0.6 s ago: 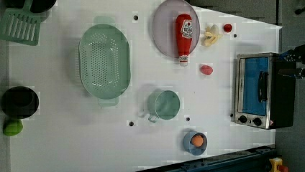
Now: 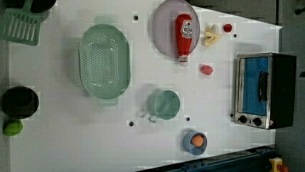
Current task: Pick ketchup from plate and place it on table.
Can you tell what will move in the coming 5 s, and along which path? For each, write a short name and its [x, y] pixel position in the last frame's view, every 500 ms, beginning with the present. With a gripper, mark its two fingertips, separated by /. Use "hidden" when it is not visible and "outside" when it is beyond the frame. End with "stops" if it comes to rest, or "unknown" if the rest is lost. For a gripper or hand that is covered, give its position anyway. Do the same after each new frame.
red ketchup bottle: [184, 38] [184, 38] [184, 38] [184, 38] [184, 37] [184, 36] [185, 34] [197, 35] [227, 40] [265, 59] [235, 81]
black robot gripper: [303, 58]/[300, 75] [268, 52]/[270, 66] [232, 46]/[241, 57] [197, 40]/[211, 48] [188, 39]/[202, 45] [180, 38]/[193, 42] [181, 35]/[192, 39] [194, 35]/[204, 39] [224, 39]/[234, 43] [262, 58]/[272, 63] [232, 80]/[242, 84]

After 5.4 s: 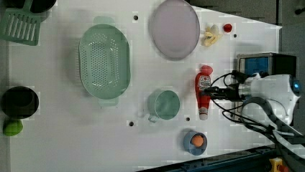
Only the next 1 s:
red ketchup bottle: [203, 94] [196, 98] [196, 98]
black robot gripper: [200, 92]/[209, 95] [196, 93]/[209, 98] [225, 80]/[240, 90]

